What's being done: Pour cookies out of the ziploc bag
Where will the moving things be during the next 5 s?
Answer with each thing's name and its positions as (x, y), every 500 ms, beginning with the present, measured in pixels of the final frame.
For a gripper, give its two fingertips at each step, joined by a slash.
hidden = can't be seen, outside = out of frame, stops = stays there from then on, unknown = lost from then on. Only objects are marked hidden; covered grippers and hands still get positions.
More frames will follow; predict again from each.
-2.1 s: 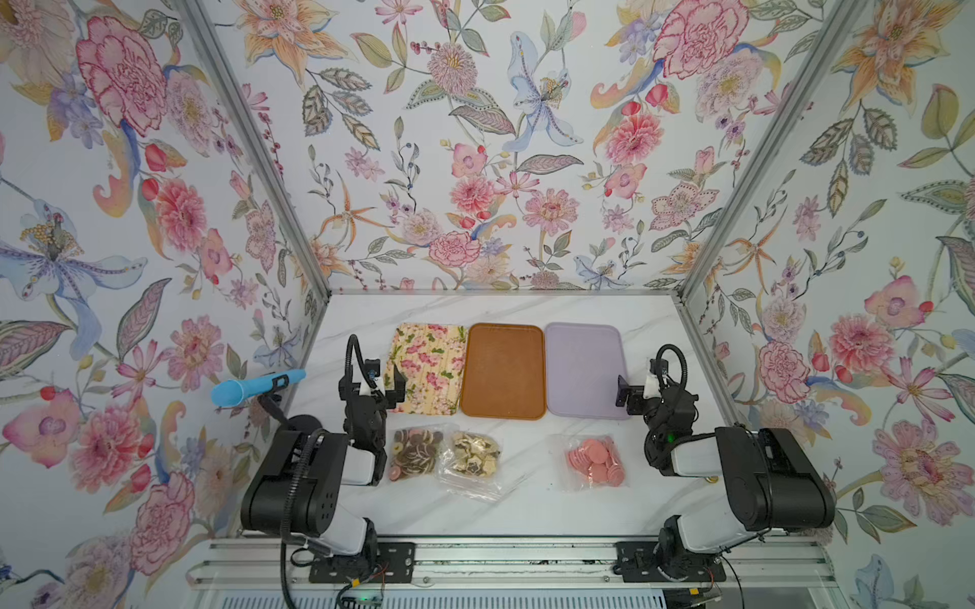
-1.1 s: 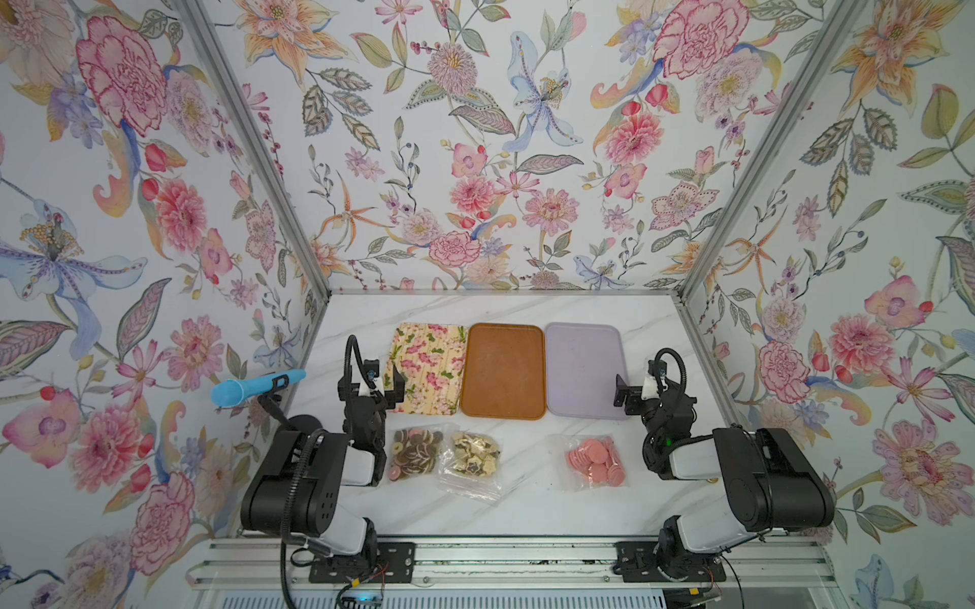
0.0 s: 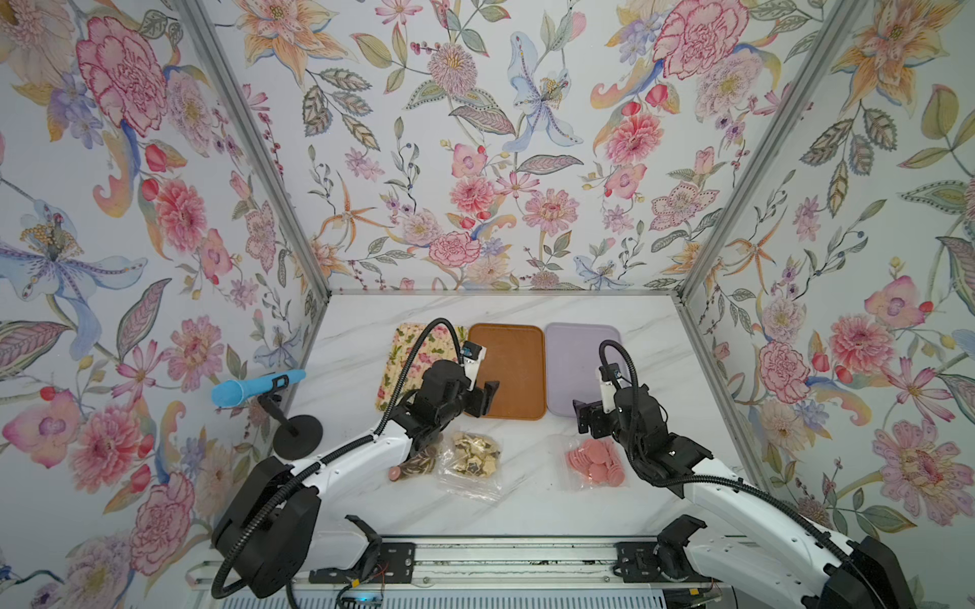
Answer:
ziploc bag of pink cookies: (588, 463) (588, 463) (588, 463) (588, 463) (588, 463) (585, 459) (577, 440) (547, 437) stops
robot's left gripper: (476, 374)/(498, 384) (538, 446)/(548, 449) (557, 458)/(567, 460) (555, 463)/(565, 464) (558, 463)/(564, 463) (565, 453)/(565, 453) (564, 422)/(564, 422) (556, 418)/(556, 418) (526, 426)/(526, 426) (549, 414)/(549, 414) (541, 428)/(541, 428)
robot's right gripper: (575, 403)/(611, 394) (566, 423)/(600, 417) (575, 436)/(609, 433) (575, 437)/(610, 433) (569, 442)/(606, 436) (573, 438)/(610, 431) (571, 435)/(605, 424) (573, 431)/(604, 418) (564, 433)/(591, 418) (560, 433)/(585, 417) (557, 439)/(580, 420)

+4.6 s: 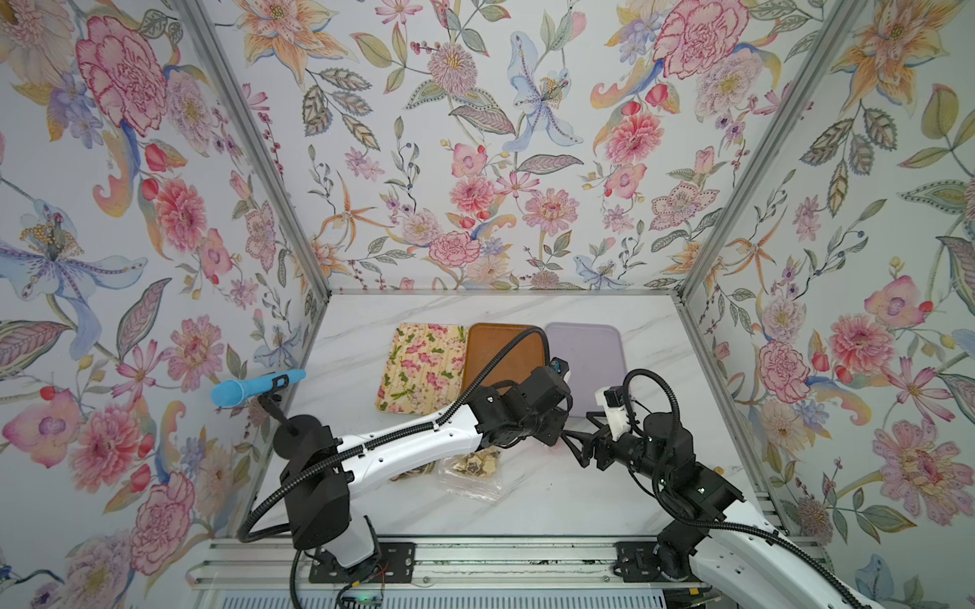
robot's left gripper: (554, 416)/(554, 416) (538, 426)/(538, 426) (539, 415)/(539, 415) (541, 416)/(541, 416) (539, 414)/(539, 414) (538, 414)/(538, 414) (494, 400)/(511, 410) (516, 411)/(526, 422) (529, 415)/(538, 429) (537, 427)/(545, 442) (532, 425)/(539, 439)
robot's right gripper: (561, 433)/(586, 416) (556, 442)/(578, 422) (545, 440)/(560, 419) (536, 431)/(550, 409) (538, 422)/(544, 411) (540, 418)/(540, 418) (546, 419)/(546, 419) stops

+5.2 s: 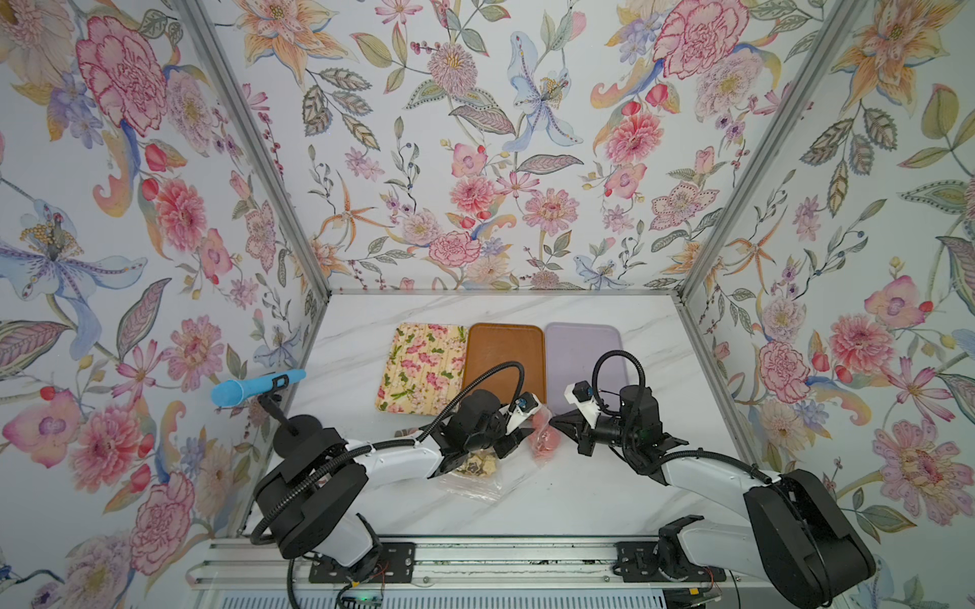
ziploc bag of pink cookies: (542, 431) (544, 432) (544, 433) (543, 434) (539, 432) (534, 429) (531, 429) (527, 429) (524, 430) stops
robot's left gripper: (525, 417)/(533, 430) (538, 417)/(545, 433) (544, 425)/(544, 425) (538, 419)/(538, 419) (532, 415)/(532, 415) (520, 411)/(520, 411) (516, 412)/(516, 412) (516, 414)/(516, 414) (519, 415)/(519, 415) stops
robot's right gripper: (549, 422)/(550, 421) (549, 422)/(549, 422) (550, 422)/(550, 422) (550, 422)/(550, 422) (552, 421)/(552, 421) (555, 420)/(555, 420) (558, 421)/(558, 421) (564, 415)/(565, 414) (566, 411)/(576, 404) (529, 412)/(539, 403) (525, 417)/(536, 412)

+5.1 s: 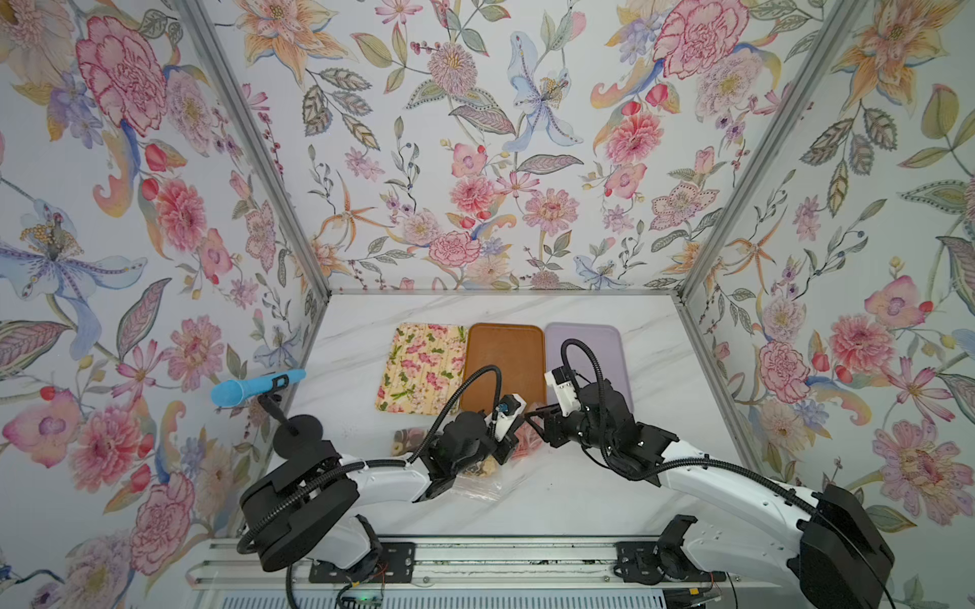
ziploc bag of pink cookies: (521, 435) (519, 435) (520, 435) (522, 434) (537, 432) (549, 430) (552, 431) (553, 431) (553, 431) (552, 428) (558, 406)
robot's left gripper: (524, 420)/(524, 420) (524, 421)/(524, 421) (522, 420)/(522, 420) (520, 417)/(528, 426) (515, 422)/(524, 431) (523, 454)/(530, 458) (532, 465)/(541, 469) (541, 461)/(550, 466) (544, 461)/(552, 466) (546, 461)/(546, 461) (547, 433)/(547, 433)
robot's right gripper: (525, 416)/(536, 412) (523, 421)/(533, 417) (523, 421)/(528, 419) (528, 417)/(528, 417) (550, 413)/(550, 413) (567, 416)/(567, 415) (568, 416)/(568, 416) (569, 416)/(569, 416) (568, 416)/(569, 416) (568, 417)/(568, 417) (566, 388)/(567, 388)

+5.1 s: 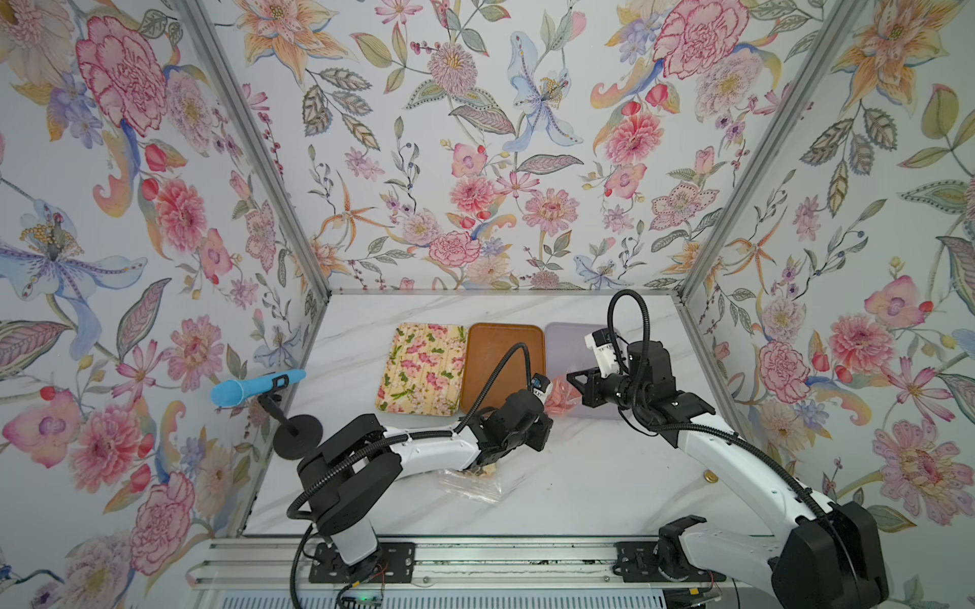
ziploc bag of pink cookies: (559, 400) (567, 370) (570, 353) (572, 348) (575, 347) (579, 345) hidden hidden hidden hidden hidden
robot's left gripper: (546, 417)/(546, 417) (551, 370)/(551, 370) (553, 344)/(553, 344) (560, 331)/(560, 331) (562, 331)/(562, 331) (568, 328)/(568, 328) (579, 322)/(579, 322) (582, 328)/(582, 328) (579, 341)/(579, 341) stops
robot's right gripper: (568, 377)/(568, 376) (573, 356)/(574, 356) (575, 340)/(575, 340) (578, 331)/(581, 332) (579, 335)/(587, 336) (586, 333)/(595, 334) (587, 332)/(596, 334) (596, 332)/(605, 335) (598, 333)/(605, 338) (597, 339)/(604, 345) (597, 345)/(604, 352)

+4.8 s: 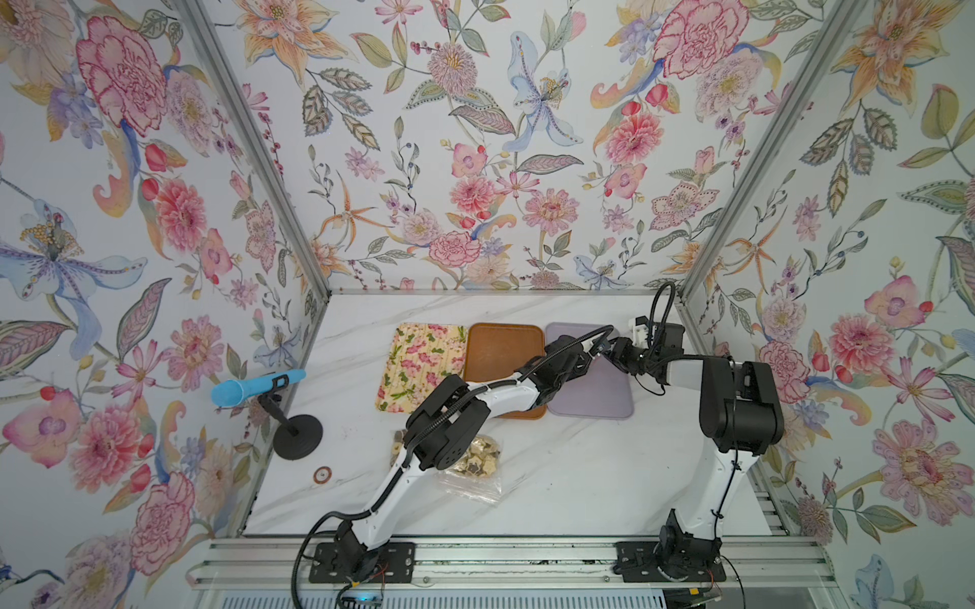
robot's left gripper: (577, 342)/(577, 342) (576, 343)/(576, 343) (575, 341)/(575, 341) (575, 341)/(575, 341) (575, 341)/(575, 341) (575, 341)/(575, 341) (575, 341)/(575, 341) (575, 341)/(575, 341) (580, 331)/(580, 331) (586, 324)/(586, 324) (595, 323)/(595, 323)
robot's right gripper: (596, 347)/(603, 353) (596, 346)/(599, 349) (595, 355)/(595, 356) (604, 359)/(605, 360) (599, 355)/(604, 360) (594, 358)/(598, 364) (594, 358)/(594, 359) (595, 360)/(595, 360) (603, 354)/(604, 354) (613, 344)/(613, 344) (620, 336)/(620, 336)

